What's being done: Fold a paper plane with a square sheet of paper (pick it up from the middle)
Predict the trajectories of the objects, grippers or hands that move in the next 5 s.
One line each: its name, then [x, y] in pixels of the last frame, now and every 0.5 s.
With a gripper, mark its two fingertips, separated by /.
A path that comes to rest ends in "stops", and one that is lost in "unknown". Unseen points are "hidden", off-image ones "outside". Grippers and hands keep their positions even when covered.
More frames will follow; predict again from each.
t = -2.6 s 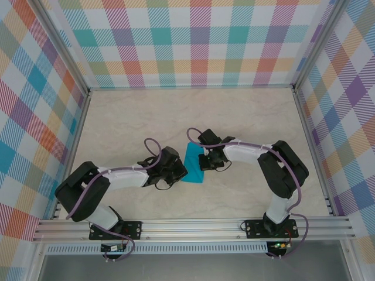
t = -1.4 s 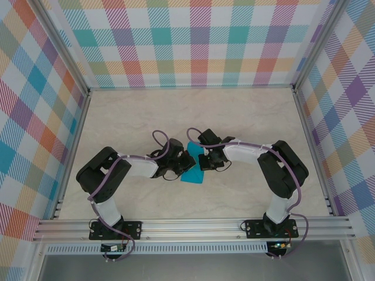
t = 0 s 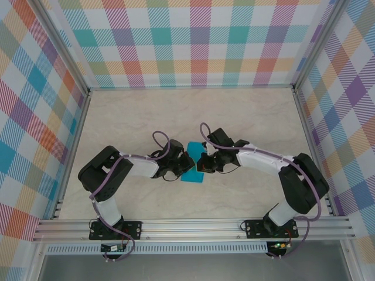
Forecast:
robot's right gripper: [198, 170]/[198, 170] [195, 175]/[195, 175] [198, 178]/[199, 178] [199, 176]/[200, 176] [197, 180]/[198, 180] [198, 181]/[199, 181] [201, 183]/[202, 183] [200, 178]/[201, 178] stops

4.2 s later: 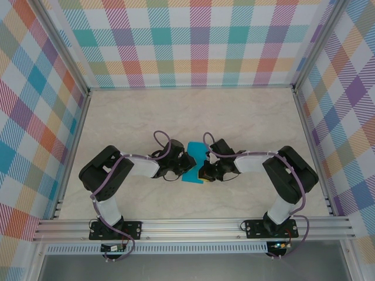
robot's left gripper: [194, 165]/[195, 164] [195, 165]/[197, 164] [194, 164]/[195, 163] [187, 157]/[189, 156] [183, 153]/[184, 152] [195, 157]/[196, 156] [193, 162]/[193, 161] stops
robot's right gripper: [199, 178]/[199, 178] [199, 178]/[199, 178] [199, 178]/[199, 178] [200, 178]/[200, 178] [199, 178]/[199, 178] [199, 178]/[199, 178] [200, 178]/[200, 178] [192, 168]/[193, 168] [193, 172]/[193, 172] [194, 173]/[194, 173] [199, 180]/[199, 180]

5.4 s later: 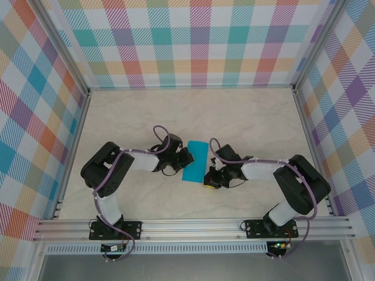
blue folded paper: [196, 162] [196, 162] [195, 162] [195, 162] [195, 162] [195, 162] [195, 162] [194, 161] [192, 161] [190, 162] [187, 162]
robot's left gripper: [193, 161]/[193, 161] [193, 161]/[193, 161] [193, 161]/[193, 161] [193, 161]/[193, 161] [193, 161]/[193, 161] [193, 161]/[193, 161] [193, 161]/[193, 161] [192, 161]/[192, 161] [189, 161]/[191, 161] [186, 163]/[188, 161] [183, 161]/[187, 158]
robot's right gripper: [203, 185]/[204, 185] [194, 171]/[194, 171] [193, 169]/[193, 169] [195, 173]/[195, 174] [204, 185]/[206, 186] [203, 168]/[208, 172] [201, 168]/[205, 171] [200, 167]/[203, 169] [198, 165]/[202, 168] [195, 165]/[199, 168] [194, 166]/[197, 168]

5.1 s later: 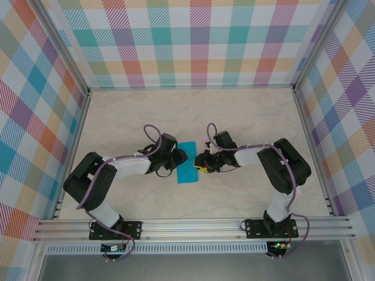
blue folded paper: [187, 162] [186, 162] [184, 162] [183, 162] [183, 162] [196, 152] [222, 150] [204, 162] [196, 167] stops
robot's left gripper: [183, 161]/[186, 158] [183, 164]/[184, 163] [182, 165]/[183, 164] [182, 165]/[183, 164] [182, 165]/[183, 164] [169, 152]/[173, 148] [142, 164]/[148, 158] [133, 168]/[139, 161] [157, 161]/[163, 156] [187, 150]/[191, 146] [188, 151]/[192, 148]
robot's right gripper: [193, 166]/[197, 168] [189, 164]/[193, 167] [190, 165]/[195, 168] [187, 167]/[191, 169] [187, 167]/[189, 168] [194, 159]/[195, 159] [221, 150]/[222, 149] [186, 174]/[193, 170] [194, 165]/[196, 166] [187, 172]/[188, 172] [186, 180]/[188, 180]

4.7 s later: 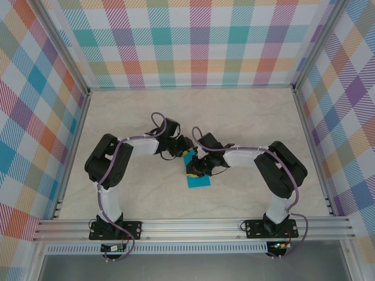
robot's right gripper: [186, 174]/[187, 175] [186, 181]/[187, 181] [191, 181]/[196, 182] [206, 169]/[212, 172] [202, 171]/[208, 174] [201, 171]/[207, 174] [201, 169]/[206, 171] [201, 172]/[207, 174] [202, 174]/[206, 175] [200, 173]/[205, 175] [192, 162]/[198, 164]

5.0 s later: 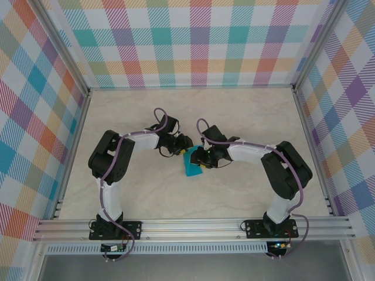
robot's left gripper: [187, 150]/[192, 147] [187, 150]/[192, 147] [187, 150]/[192, 147] [186, 151]/[191, 148] [176, 151]/[182, 148] [178, 175]/[187, 180] [189, 180]/[195, 190] [195, 176]/[200, 184] [196, 179]/[196, 179] [191, 173]/[191, 173] [188, 176]/[188, 176]
robot's right gripper: [192, 162]/[198, 164] [194, 158]/[204, 161] [190, 155]/[200, 159] [196, 163]/[199, 164] [194, 163]/[196, 164] [193, 163]/[195, 164] [193, 164]/[195, 165] [194, 164]/[195, 165] [194, 164]/[196, 166] [198, 159]/[205, 163] [203, 155]/[207, 158]

